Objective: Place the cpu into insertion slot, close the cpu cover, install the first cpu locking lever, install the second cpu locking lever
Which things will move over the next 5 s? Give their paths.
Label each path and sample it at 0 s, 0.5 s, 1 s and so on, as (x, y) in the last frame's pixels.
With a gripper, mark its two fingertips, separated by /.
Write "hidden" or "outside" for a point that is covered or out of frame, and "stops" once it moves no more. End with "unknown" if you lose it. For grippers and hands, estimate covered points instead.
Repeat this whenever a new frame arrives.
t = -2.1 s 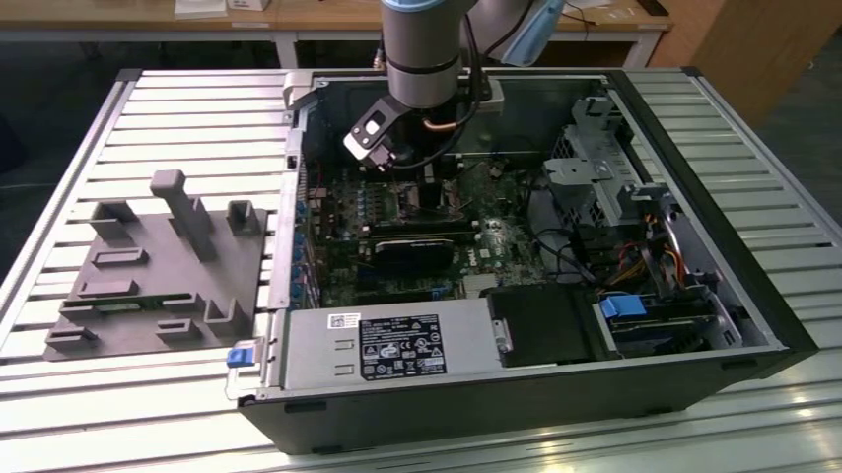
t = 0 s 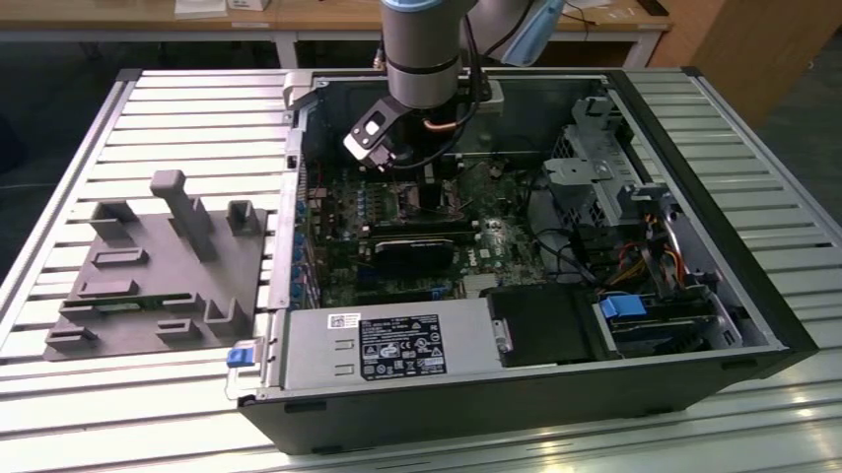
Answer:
gripper: (429, 218)/(426, 191) (429, 216)/(426, 194) (429, 216)/(426, 194) (429, 216)/(426, 194) (429, 218)/(426, 192) (429, 216)/(426, 190) (430, 212)/(427, 186) (430, 211)/(427, 185) (429, 210)/(427, 187) (429, 205)/(428, 193) (429, 200)/(428, 197)

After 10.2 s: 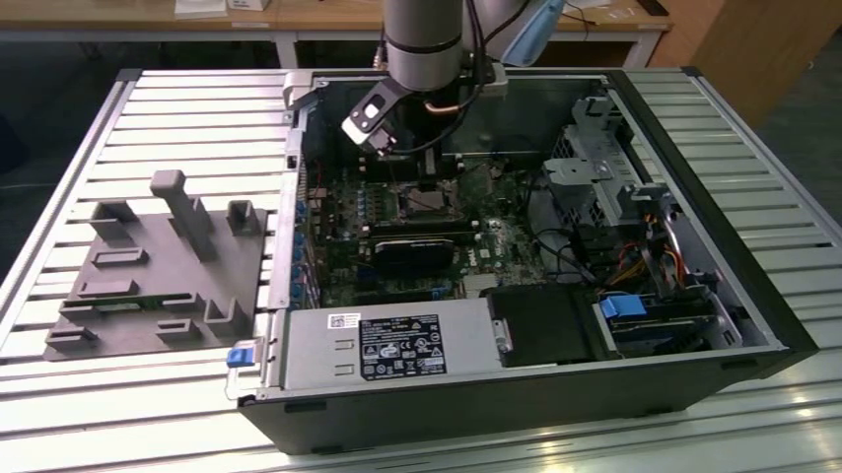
gripper: (428, 195)/(428, 195) (429, 188)/(429, 188) (430, 182)/(430, 181) (430, 180)/(430, 180) (430, 180)/(430, 180) (430, 180)/(430, 180) (430, 180)/(430, 180) (431, 175)/(431, 175) (431, 174)/(431, 174) stops

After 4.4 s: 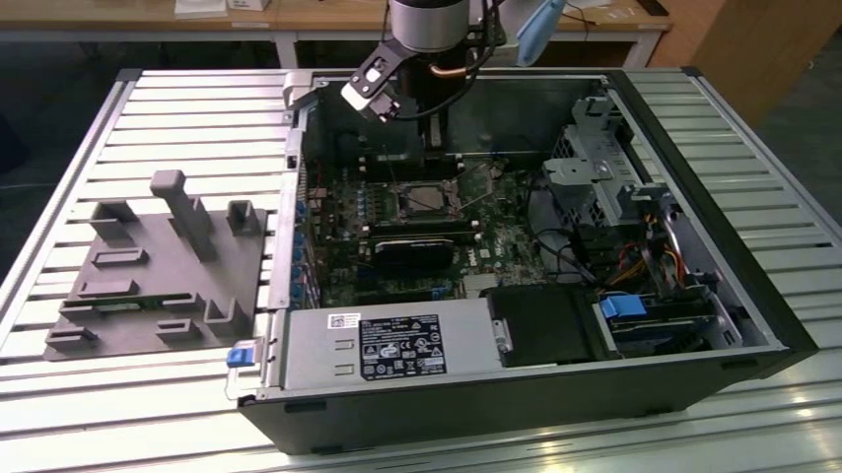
gripper: (433, 174)/(433, 174) (436, 173)/(436, 173) (440, 173)/(440, 173) (443, 173)/(443, 173) (445, 173)/(445, 173) (448, 173)/(448, 173) (451, 173)/(451, 173) (453, 173)/(453, 173) (456, 173)/(456, 172) stops

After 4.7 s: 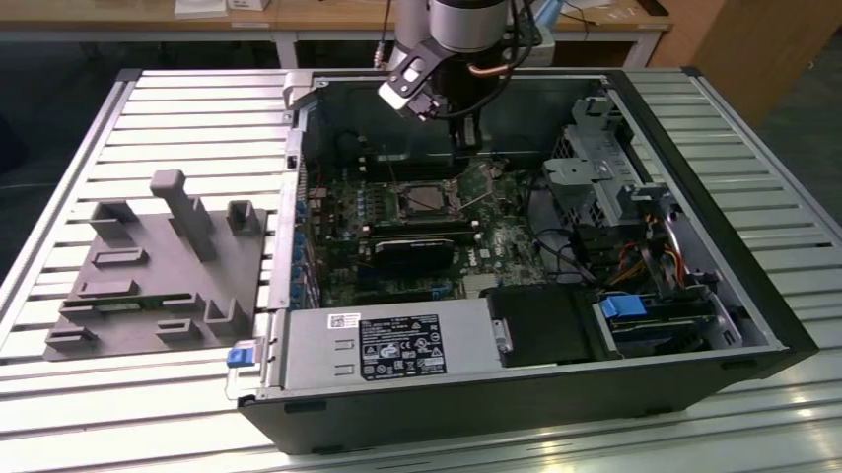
gripper: (459, 172)/(459, 172) (464, 172)/(464, 172) (467, 172)/(467, 172) (471, 172)/(471, 172) (477, 171)/(477, 171) (479, 171)/(479, 171) stops

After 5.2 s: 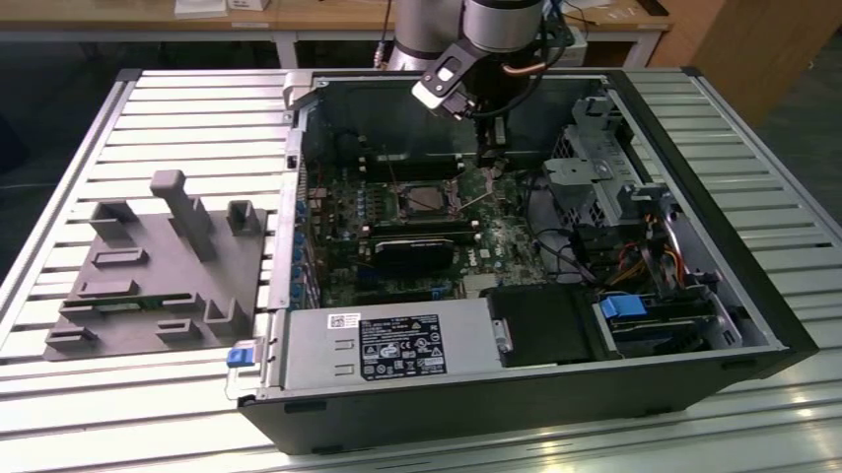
gripper: (484, 171)/(484, 171) (484, 171)/(484, 171) (486, 171)/(486, 171) (487, 171)/(487, 171) (488, 171)/(488, 171) (489, 171)/(489, 171) (489, 171)/(489, 171) (489, 171)/(489, 171) (492, 172)/(492, 172) (496, 173)/(496, 173) (501, 173)/(501, 173)

